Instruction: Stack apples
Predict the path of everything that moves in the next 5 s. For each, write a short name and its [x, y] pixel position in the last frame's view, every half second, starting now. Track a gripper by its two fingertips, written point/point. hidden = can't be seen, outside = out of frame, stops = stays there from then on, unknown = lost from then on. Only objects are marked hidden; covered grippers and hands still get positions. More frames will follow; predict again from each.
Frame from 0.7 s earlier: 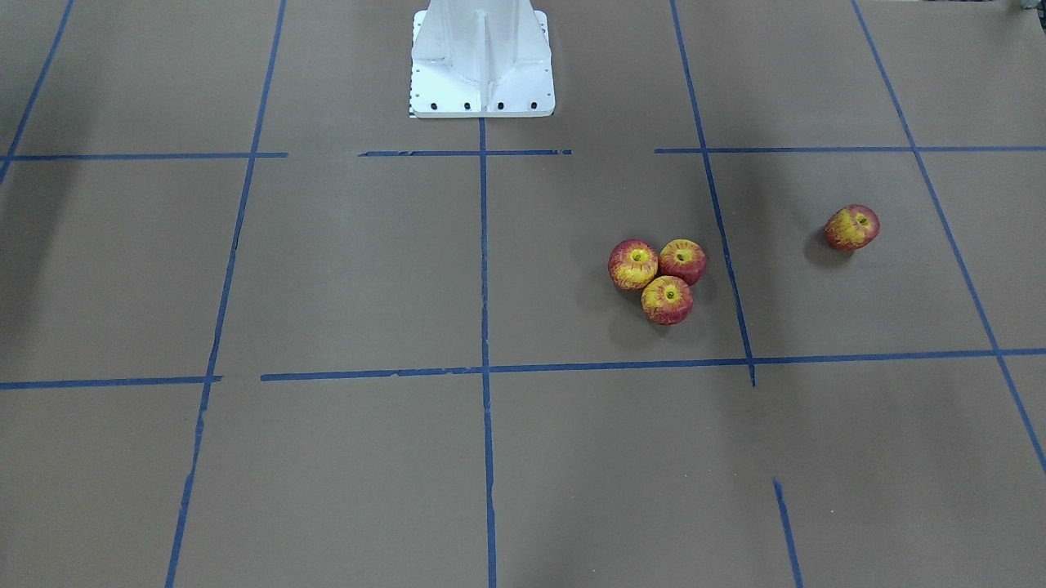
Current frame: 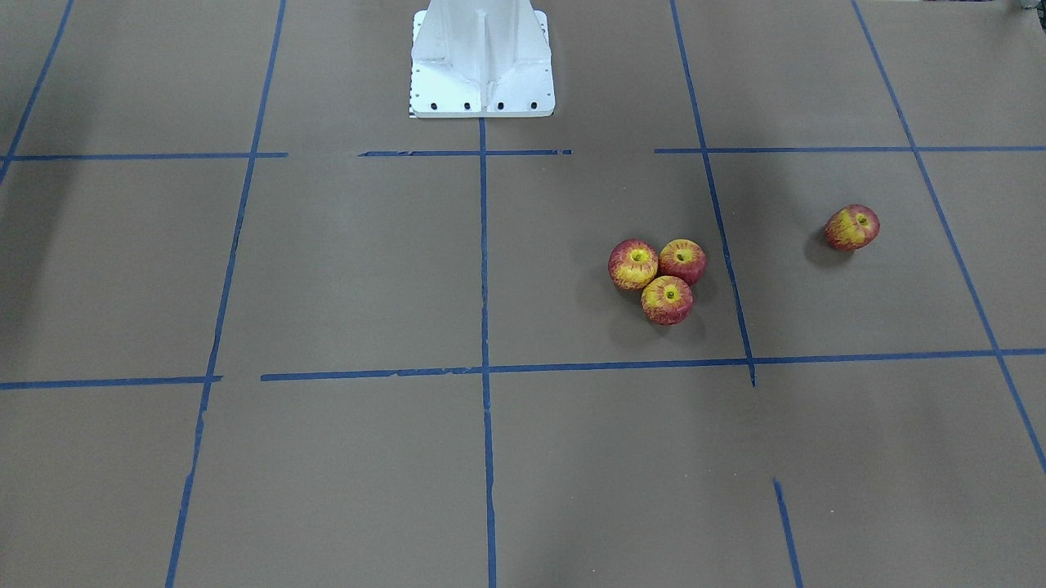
red-yellow apple: [852, 227] [852, 227] [852, 227] [852, 227] [852, 227] [852, 227] [812, 233] [767, 241] [721, 248] [682, 253] [675, 254]
robot's left gripper: outside outside/[987, 243] [933, 241]/[882, 236] [886, 226]/[838, 224] [879, 226]/[831, 225] [876, 228]/[829, 227] [855, 230]/[819, 226] [791, 244]/[750, 239] [712, 249]/[669, 246] [696, 252]/[653, 250] [694, 253]/[651, 251]

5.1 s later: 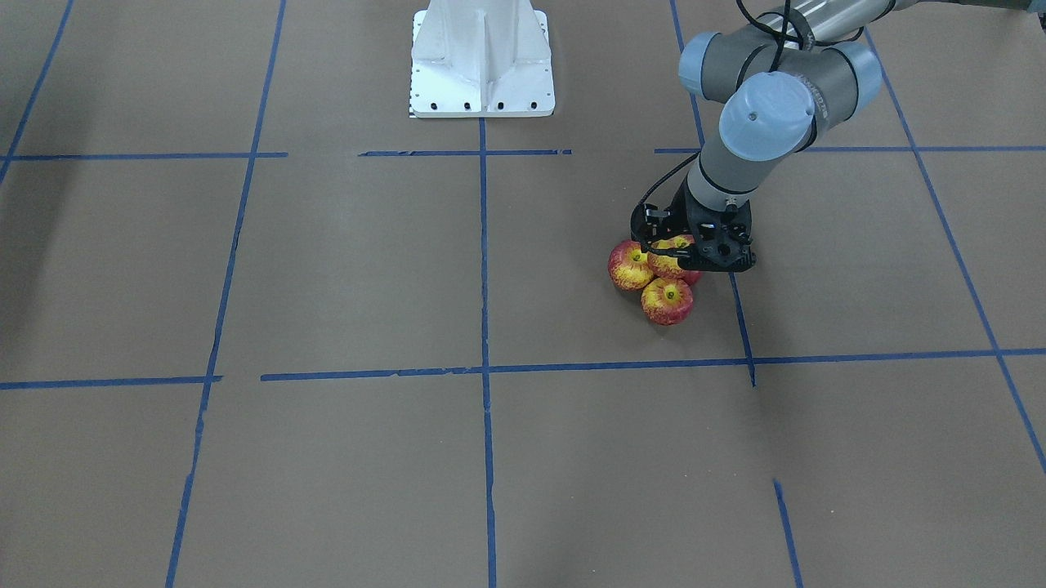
robot's left gripper: [697, 253]/[650, 250] [707, 243]/[649, 240] [806, 234]/[740, 232] [1002, 227]/[930, 218] outside outside outside outside outside outside outside

